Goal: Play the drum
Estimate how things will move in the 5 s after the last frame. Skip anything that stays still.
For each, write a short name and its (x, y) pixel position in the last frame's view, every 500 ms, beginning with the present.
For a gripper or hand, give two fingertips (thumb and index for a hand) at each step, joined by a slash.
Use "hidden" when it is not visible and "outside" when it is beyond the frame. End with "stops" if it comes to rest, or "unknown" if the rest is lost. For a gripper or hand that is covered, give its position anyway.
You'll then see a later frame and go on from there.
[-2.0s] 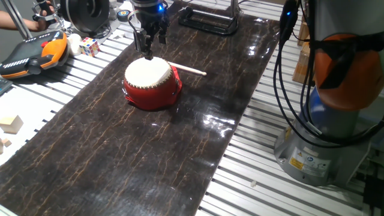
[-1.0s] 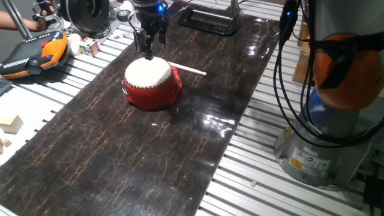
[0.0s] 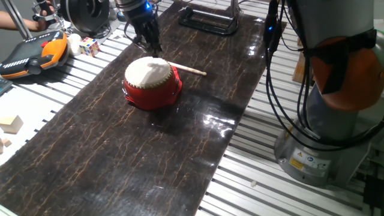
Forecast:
operator's hand: (44, 12)/(52, 7) (44, 12)/(52, 7) (43, 12)/(52, 7) (38, 11)/(46, 6) (26, 10)/(33, 3) stops
gripper: (156, 56)/(159, 50) (158, 53)/(158, 53) (158, 53)/(158, 53) (158, 54)/(158, 54) (157, 54)/(157, 54) (157, 53)/(157, 53) (158, 47)/(158, 47) (155, 40)/(155, 40) stops

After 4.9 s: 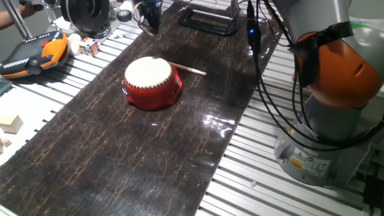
operator's hand: (26, 8)/(33, 4) (25, 8)/(32, 3) (25, 9)/(32, 4) (25, 10)/(33, 4) (27, 10)/(34, 4) (28, 10)/(35, 4) (30, 10)/(37, 4) (32, 10)/(41, 5) (33, 10)/(43, 5) stops
gripper: (156, 39)/(156, 39) (156, 39)/(156, 39) (156, 39)/(156, 39) (157, 43)/(157, 43) (158, 46)/(158, 46) (161, 51)/(161, 51) (162, 53)/(162, 53) (161, 57)/(164, 54) (163, 60)/(166, 56) (163, 62)/(166, 58) (164, 63)/(167, 60)

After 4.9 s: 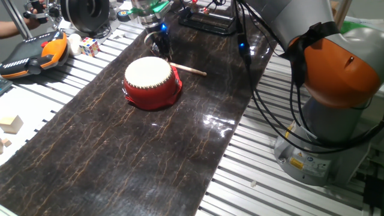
wooden drumstick: (182, 67) (182, 67) (181, 64) (181, 59) (180, 54) (174, 44) (169, 41) (162, 46) (157, 50) (153, 49) (148, 49)
operator's hand: (35, 11)/(45, 6) (35, 12)/(45, 7) (34, 11)/(44, 6) (31, 10)/(40, 4) (28, 8)/(36, 2) (24, 5)/(33, 1) (22, 4)/(31, 1) (21, 3)/(29, 1) stops
gripper: (164, 63)/(167, 60) (164, 64)/(167, 61) (165, 65)/(167, 62) (165, 63)/(166, 61) (163, 52)/(165, 50) (159, 42)/(161, 41) (152, 34)/(155, 33) (147, 33)/(150, 32) (145, 33)/(148, 32) (142, 32)/(145, 32) (141, 34)/(144, 34)

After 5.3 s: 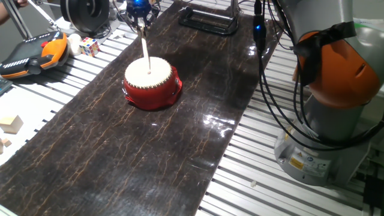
wooden drumstick: (145, 49) (146, 48) (146, 48) (147, 48) (146, 48) (147, 50) (152, 52) (155, 53) (156, 50) (158, 48) (161, 46)

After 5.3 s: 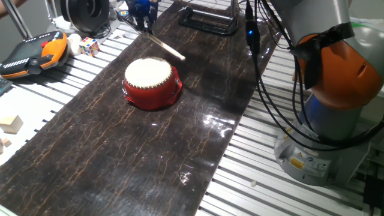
wooden drumstick: (163, 46) (159, 47) (154, 48) (150, 54) (145, 65) (145, 70) (146, 68) (146, 72) (144, 83) (140, 100) (138, 111)
gripper: (147, 36)/(150, 35) (147, 36)/(149, 34) (141, 37)/(144, 35) (132, 43)/(135, 41) (127, 55)/(131, 53) (126, 59)/(130, 58) (127, 60)/(130, 58) (127, 60)/(129, 58) (121, 74)/(124, 72) (118, 89)/(121, 87) (118, 98)/(121, 96)

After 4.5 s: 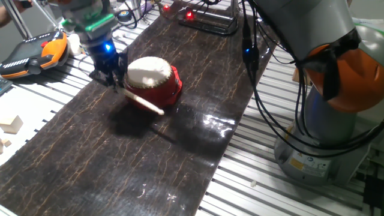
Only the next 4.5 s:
wooden drumstick: (140, 100) (138, 111) (134, 119) (134, 128) (134, 132) stops
operator's hand: (20, 5)/(29, 1) (23, 8)/(31, 3) (24, 10)/(32, 5) (26, 12)/(34, 9) (28, 14)/(35, 11) (29, 15)/(35, 11) (28, 15)/(35, 11) (23, 9)/(30, 5) (18, 5)/(25, 2) (15, 3)/(23, 1)
gripper: (118, 89)/(121, 87) (118, 98)/(121, 96) (117, 106)/(120, 104) (117, 112)/(120, 110) (118, 117)/(121, 115) (117, 119)/(121, 117) (116, 120)/(121, 117) (116, 111)/(118, 109) (121, 96)/(121, 96) (123, 87)/(123, 87)

